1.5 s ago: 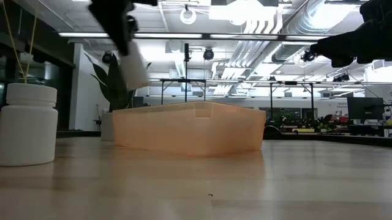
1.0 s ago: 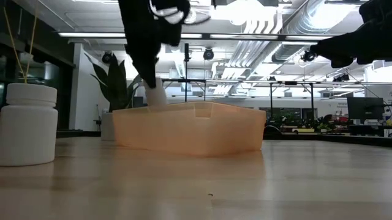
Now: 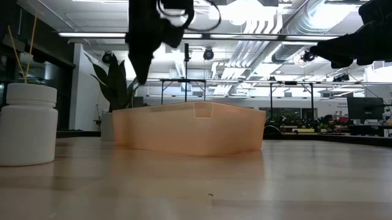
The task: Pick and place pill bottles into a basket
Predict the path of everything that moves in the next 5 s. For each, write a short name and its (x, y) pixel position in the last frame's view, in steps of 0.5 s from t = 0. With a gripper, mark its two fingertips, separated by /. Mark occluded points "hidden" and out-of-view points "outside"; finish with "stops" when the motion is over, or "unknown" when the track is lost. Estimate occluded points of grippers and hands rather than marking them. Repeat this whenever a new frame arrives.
wide white pill bottle: (28, 125) (28, 125) (28, 125) (28, 125) (28, 125) (26, 125) (26, 125) (67, 96) hidden hidden hidden
robot's left gripper: (143, 85)/(144, 82) (106, 71)/(119, 62) (40, 82)/(43, 66) (62, 85)/(53, 58) (56, 97)/(33, 81) (50, 111)/(21, 100) (50, 110)/(25, 102) (62, 103)/(38, 95) (158, 62)/(152, 53) (168, 91)/(168, 87) (171, 101)/(171, 96)

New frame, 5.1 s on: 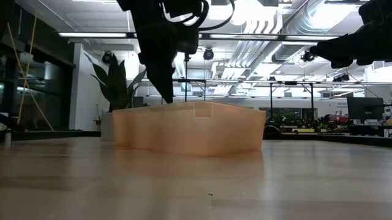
robot's left gripper: (171, 101)/(171, 96) (135, 84)/(137, 72) outside outside outside outside outside outside outside (123, 43)/(125, 19) (190, 61)/(192, 49)

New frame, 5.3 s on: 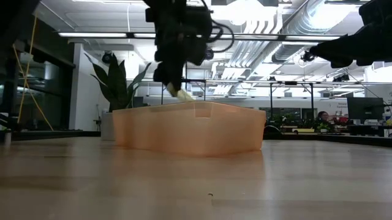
pale yellow pill packet: (182, 95) (161, 105) (146, 105) (130, 109) (124, 116) (124, 121) hidden hidden hidden hidden hidden
robot's left gripper: (175, 96)/(179, 89) (155, 104)/(158, 101) (139, 102)/(142, 100) (123, 104)/(126, 103) (126, 113)/(130, 112) (123, 118)/(127, 116) (124, 118)/(128, 115) (139, 95)/(142, 87) (207, 67)/(204, 61) (137, 41)/(135, 39) (109, 18)/(107, 17)

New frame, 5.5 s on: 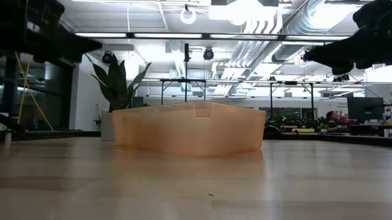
robot's left gripper: (102, 44)/(102, 44) (99, 51)/(98, 50) (98, 51)/(97, 50) (99, 52)/(98, 51) (97, 51)/(95, 49) (99, 52)/(94, 49) stops
robot's right gripper: (314, 53)/(308, 57) (315, 52)/(309, 55) (313, 39)/(312, 40) (300, 50)/(300, 51) (301, 52)/(301, 52) (298, 56)/(298, 57) stops

